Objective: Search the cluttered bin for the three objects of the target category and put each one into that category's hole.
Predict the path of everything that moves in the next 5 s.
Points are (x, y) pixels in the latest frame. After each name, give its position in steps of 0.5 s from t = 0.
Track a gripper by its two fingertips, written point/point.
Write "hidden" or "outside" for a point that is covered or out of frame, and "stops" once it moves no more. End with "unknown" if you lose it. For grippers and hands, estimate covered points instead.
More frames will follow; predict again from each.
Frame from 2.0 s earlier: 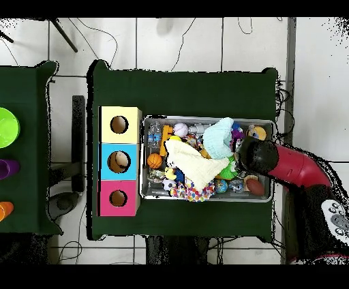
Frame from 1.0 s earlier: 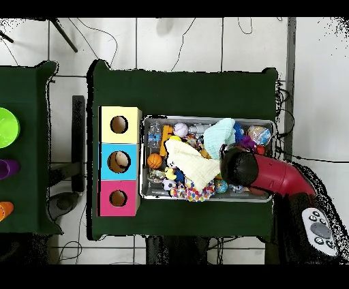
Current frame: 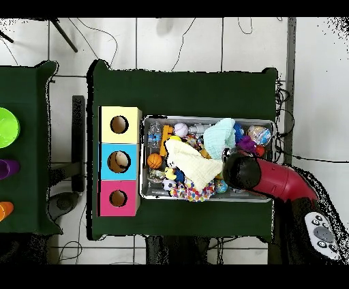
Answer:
gripper: (239, 152)/(239, 152) (244, 156)/(244, 156) (245, 160)/(245, 160) (242, 172)/(242, 172) (238, 179)/(238, 179) (236, 183)/(236, 183) (235, 186)/(239, 187) (234, 186)/(244, 188) (240, 187)/(240, 187) (245, 190)/(245, 190) (244, 189)/(244, 189)

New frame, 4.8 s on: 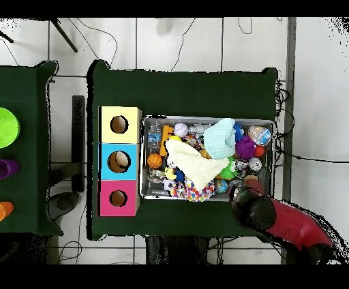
gripper: (244, 190)/(244, 190) (243, 189)/(243, 189) (236, 187)/(244, 188) (234, 187)/(245, 187) (234, 187)/(245, 188) (233, 189)/(244, 189) (231, 193)/(241, 192) (229, 196)/(240, 195) (230, 195)/(240, 194) (230, 194)/(240, 193) (232, 193)/(242, 192)

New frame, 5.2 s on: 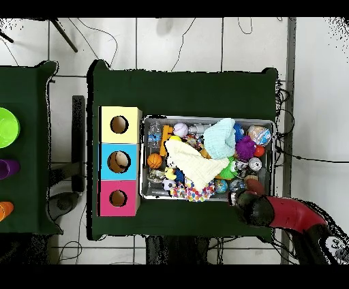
gripper: (233, 193)/(243, 192) (236, 193)/(246, 191) (236, 192)/(246, 190) (236, 190)/(246, 189) (234, 187)/(244, 186) (233, 184)/(243, 183) (233, 184)/(242, 182) (237, 182)/(237, 182) (231, 183)/(241, 181) (230, 179)/(240, 178) (231, 170)/(242, 169)

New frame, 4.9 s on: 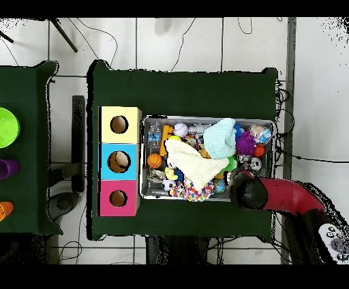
gripper: (231, 171)/(241, 170) (232, 164)/(243, 163) (232, 167)/(244, 166) (231, 168)/(242, 167) (227, 170)/(238, 170) (225, 175)/(235, 174) (227, 178)/(237, 177) (231, 179)/(242, 179) stops

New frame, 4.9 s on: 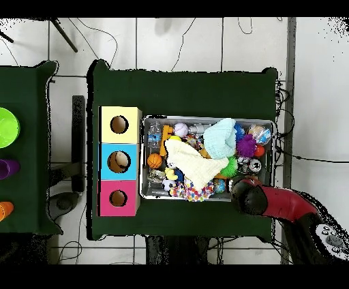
gripper: (232, 179)/(242, 179) (232, 179)/(242, 179) (235, 178)/(238, 178) (235, 178)/(238, 178) (236, 178)/(238, 178) (234, 176)/(237, 175) (237, 171)/(240, 171) (238, 168)/(241, 168) (231, 164)/(235, 164) (219, 159)/(222, 158) (205, 156)/(208, 156)

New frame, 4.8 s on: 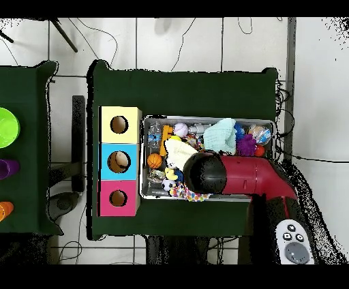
gripper: (211, 157)/(214, 156) (200, 156)/(203, 156) (189, 158)/(192, 158) (177, 162)/(181, 161) (166, 166)/(170, 166) (154, 172)/(158, 173) (143, 176)/(146, 177) (139, 178)/(139, 178) stops

